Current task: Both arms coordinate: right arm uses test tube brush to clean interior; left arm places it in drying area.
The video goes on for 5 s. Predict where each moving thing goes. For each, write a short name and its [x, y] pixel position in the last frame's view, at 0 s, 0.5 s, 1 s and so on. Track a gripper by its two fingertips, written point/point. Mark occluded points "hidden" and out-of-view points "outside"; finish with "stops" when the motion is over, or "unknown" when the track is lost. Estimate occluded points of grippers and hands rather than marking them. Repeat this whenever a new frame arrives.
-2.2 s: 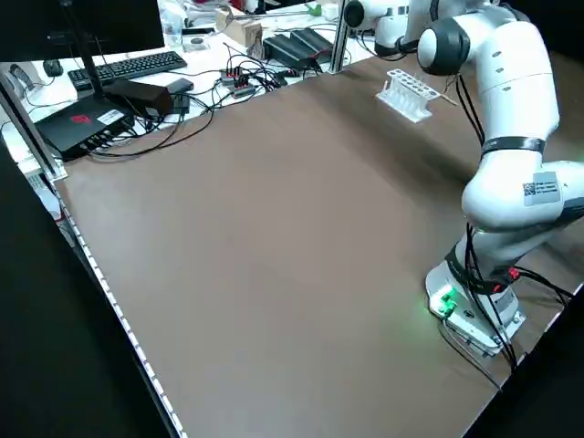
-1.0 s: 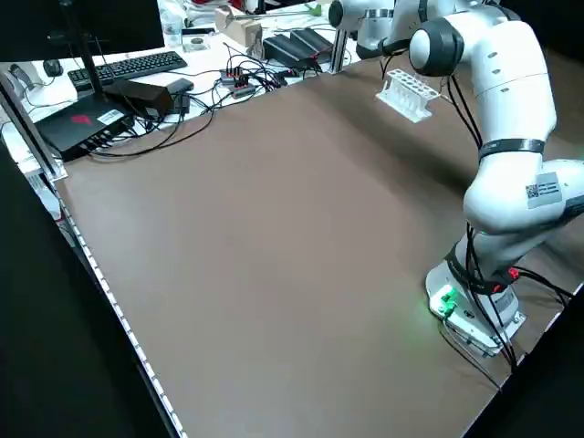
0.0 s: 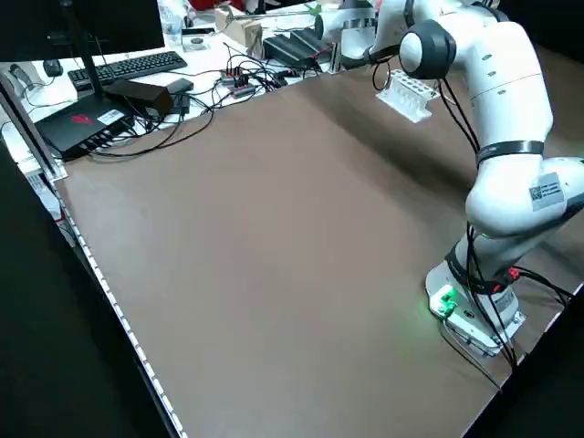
black robot gripper: [425, 43]/[431, 45] [424, 45]/[429, 47] [422, 47]/[427, 49] [420, 50]/[426, 52] [419, 53]/[425, 55] [418, 56]/[423, 58] [417, 59]/[422, 61] [415, 61]/[420, 63] [413, 63]/[418, 65] stops

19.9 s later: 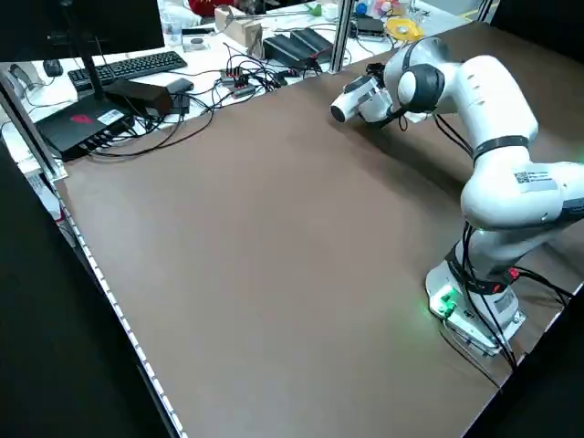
black robot gripper: [397, 64]/[402, 66] [397, 63]/[402, 65] [397, 63]/[402, 65] [397, 64]/[402, 66] [397, 65]/[402, 67] [395, 65]/[404, 69] [392, 64]/[409, 71] [388, 61]/[410, 71] [384, 55]/[405, 64] [379, 52]/[394, 56] [373, 49]/[382, 48]

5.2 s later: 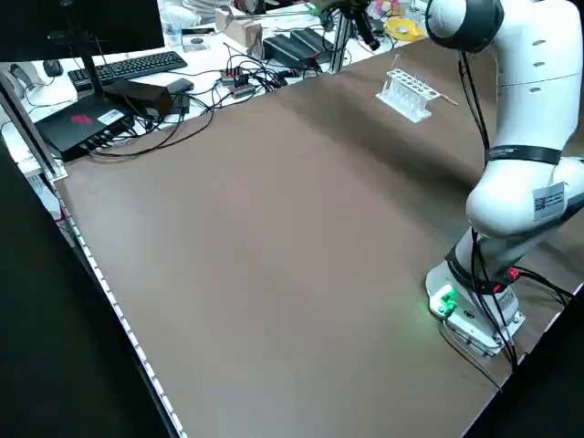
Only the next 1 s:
black robot gripper: [371, 48]/[378, 45] [343, 39]/[349, 36] [327, 34]/[332, 31]

